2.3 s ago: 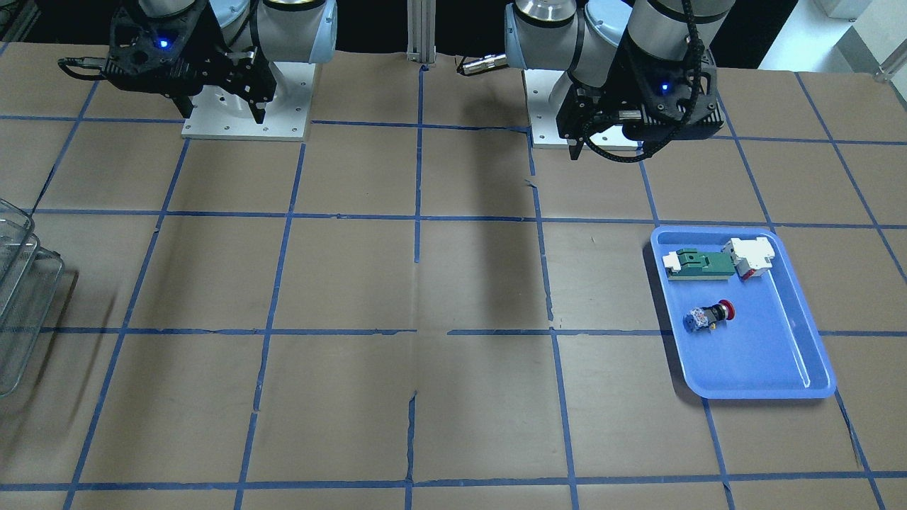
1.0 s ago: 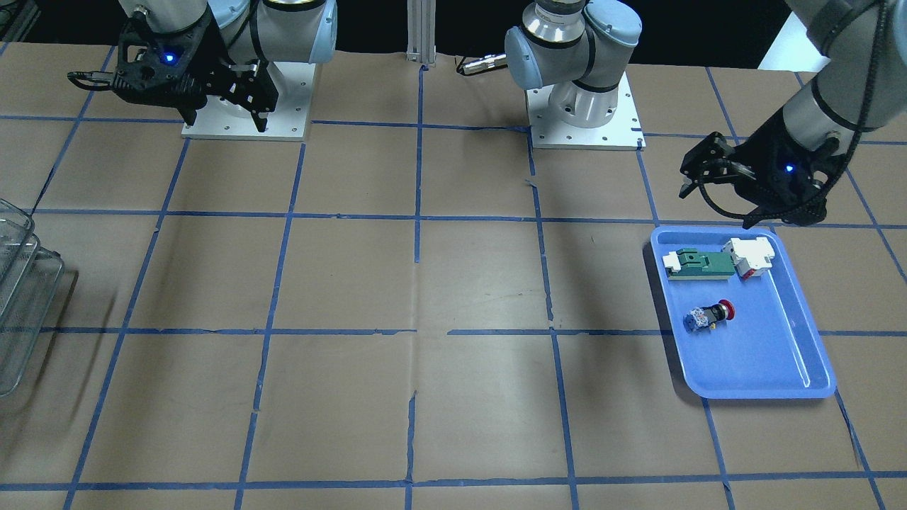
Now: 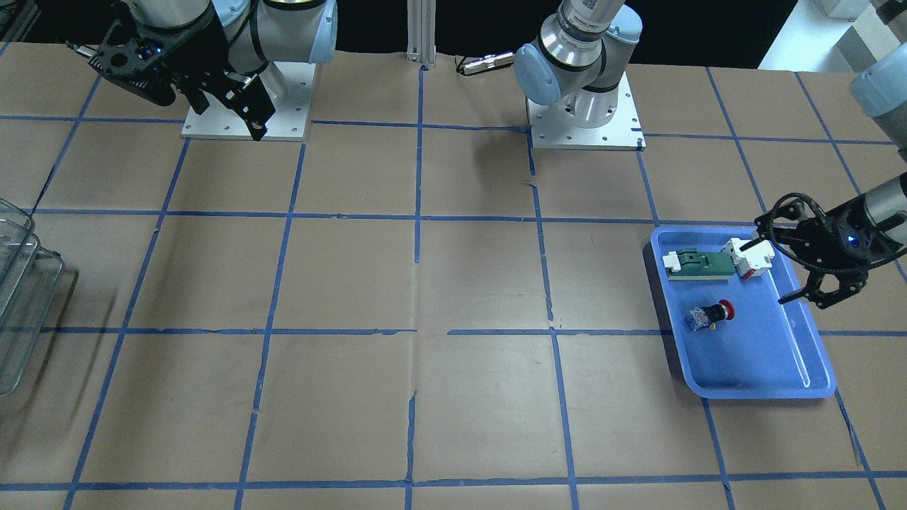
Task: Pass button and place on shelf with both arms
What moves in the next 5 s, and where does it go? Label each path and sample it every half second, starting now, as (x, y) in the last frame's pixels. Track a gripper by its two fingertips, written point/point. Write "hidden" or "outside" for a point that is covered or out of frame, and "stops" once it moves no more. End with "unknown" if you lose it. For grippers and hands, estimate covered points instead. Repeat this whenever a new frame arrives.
red push button switch: (710, 316) (710, 316) (710, 316) (710, 316) (710, 317) (710, 320) (708, 327) (668, 325) (573, 308) (493, 287) (428, 260)
robot's left gripper: (779, 297)/(743, 249) (772, 324)/(744, 277) (755, 335)/(731, 289) (734, 332)/(716, 288) (725, 332)/(711, 295) (720, 326)/(712, 306) (730, 334)/(721, 314) (688, 342)/(680, 320) (601, 330)/(597, 306) (482, 305)/(481, 277) (403, 277)/(403, 249)
robot's right gripper: (259, 137)/(207, 113) (262, 135)/(233, 98) (254, 151)/(231, 109) (254, 152)/(230, 110) (253, 152)/(229, 110) (252, 155)/(229, 113) (238, 166)/(218, 124) (231, 171)/(223, 125) (221, 161)/(217, 113) (226, 169)/(231, 117) (222, 203)/(230, 145)

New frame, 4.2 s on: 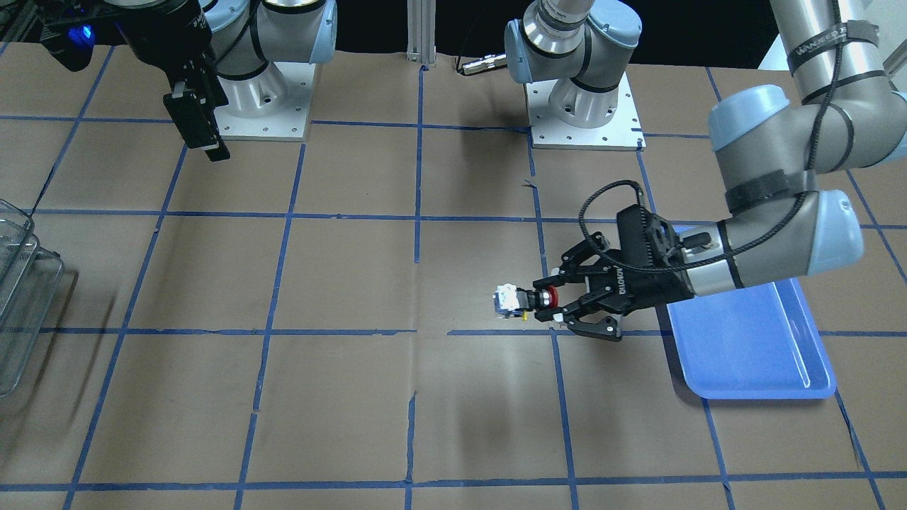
red push button switch: (526, 300) (460, 273) (395, 246) (359, 229) (350, 221) (350, 219) (350, 216) (349, 214) stops
robot's left gripper: (540, 315)/(538, 289) (431, 291)/(431, 262) (390, 265)/(391, 236) (368, 239)/(371, 211) (364, 236)/(367, 209) (363, 234)/(366, 207) (363, 234)/(366, 207) (363, 232)/(366, 205) (363, 226)/(366, 199) (363, 221)/(366, 195) (362, 218)/(366, 192)
robot's right gripper: (222, 157)/(222, 108) (224, 190)/(229, 134) (230, 210)/(240, 151) (261, 237)/(272, 176) (288, 242)/(297, 181) (314, 237)/(321, 177) (329, 233)/(334, 174) (336, 231)/(339, 174) (339, 225)/(341, 187) (338, 219)/(340, 193) (333, 220)/(335, 194)

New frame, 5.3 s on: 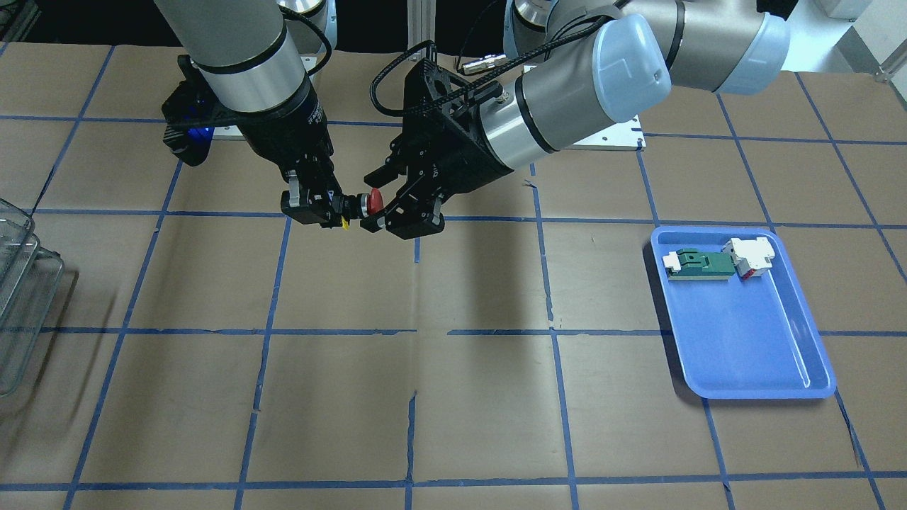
red push button switch: (347, 208) (284, 217) (221, 226) (174, 232) hidden hidden hidden hidden hidden hidden hidden
robot's left gripper: (364, 221)/(366, 187) (388, 239)/(385, 176) (476, 219)/(444, 159) (560, 199)/(505, 155) (589, 208)/(524, 175) (630, 176)/(556, 165) (629, 159)/(557, 157) stops
robot's right gripper: (332, 221)/(334, 195) (327, 222)/(329, 196) (256, 238)/(258, 211) (117, 253)/(116, 225) outside outside outside outside outside (135, 201)/(63, 186) (248, 148)/(179, 139)

